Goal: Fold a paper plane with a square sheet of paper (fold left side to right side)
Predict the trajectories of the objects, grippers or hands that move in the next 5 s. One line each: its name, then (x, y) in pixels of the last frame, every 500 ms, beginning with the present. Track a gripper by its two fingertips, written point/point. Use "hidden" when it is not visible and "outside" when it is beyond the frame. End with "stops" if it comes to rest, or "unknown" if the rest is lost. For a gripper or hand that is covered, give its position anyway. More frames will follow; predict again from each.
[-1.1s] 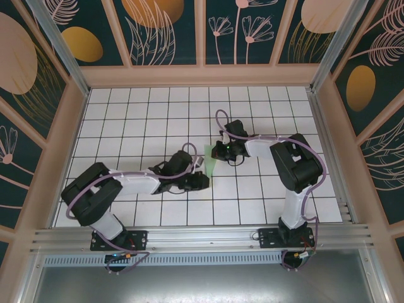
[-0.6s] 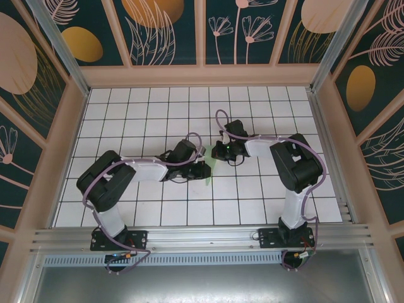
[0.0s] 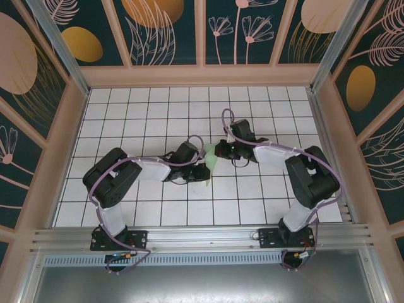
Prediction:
green paper plane: (212, 159) (214, 158) (214, 158) (214, 158) (214, 159) (214, 159) (214, 159) (215, 158) (215, 164) (213, 172) (214, 173)
robot's left gripper: (209, 177)/(210, 177) (210, 177)/(211, 177) (211, 176)/(211, 176) (211, 176)/(211, 176) (211, 176)/(212, 176) (210, 176)/(214, 175) (191, 145)/(205, 145) (177, 140)/(193, 138) (171, 141)/(188, 139) (169, 140)/(186, 137) (167, 138)/(186, 136)
robot's right gripper: (215, 152)/(216, 152) (210, 164)/(210, 164) (211, 165)/(211, 165) (216, 158)/(216, 158) (221, 146)/(222, 146) (230, 134)/(231, 134) (227, 136)/(236, 139) (210, 158)/(220, 160) (212, 158)/(212, 158) (221, 174)/(222, 174) (220, 166)/(229, 167)

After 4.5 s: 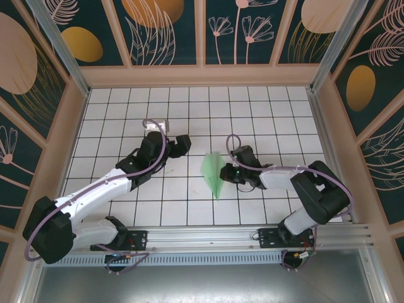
green paper plane: (213, 172) (214, 173) (214, 173) (214, 171) (218, 142) (220, 126) (219, 128) stops
robot's left gripper: (169, 140)/(186, 137) (167, 138)/(186, 136) (164, 136)/(185, 134) (162, 137)/(183, 134) (159, 134)/(180, 133) (166, 136)/(186, 143) (167, 136)/(187, 144) (168, 137)/(188, 145) (168, 138)/(189, 145) (164, 135)/(186, 140) (148, 128)/(170, 128)
robot's right gripper: (221, 174)/(222, 174) (221, 166)/(229, 167) (210, 182)/(222, 181) (214, 181)/(218, 181) (220, 148)/(220, 148) (223, 132)/(224, 132) (222, 135)/(223, 135) (221, 138)/(221, 138) (221, 137)/(222, 137) (221, 136)/(226, 136) (224, 123)/(236, 123)

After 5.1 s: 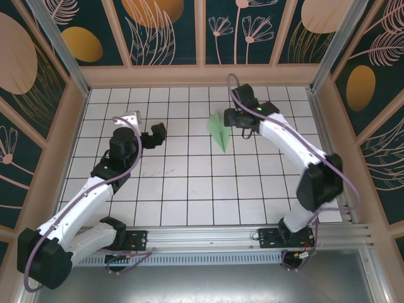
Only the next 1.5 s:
robot's left gripper: (138, 126)/(160, 124) (102, 146)/(125, 137) (103, 148)/(126, 142) (107, 142)/(130, 139)
robot's right gripper: (230, 119)/(245, 119) (279, 141)/(301, 149) (279, 139)/(299, 144) (273, 137)/(294, 140)

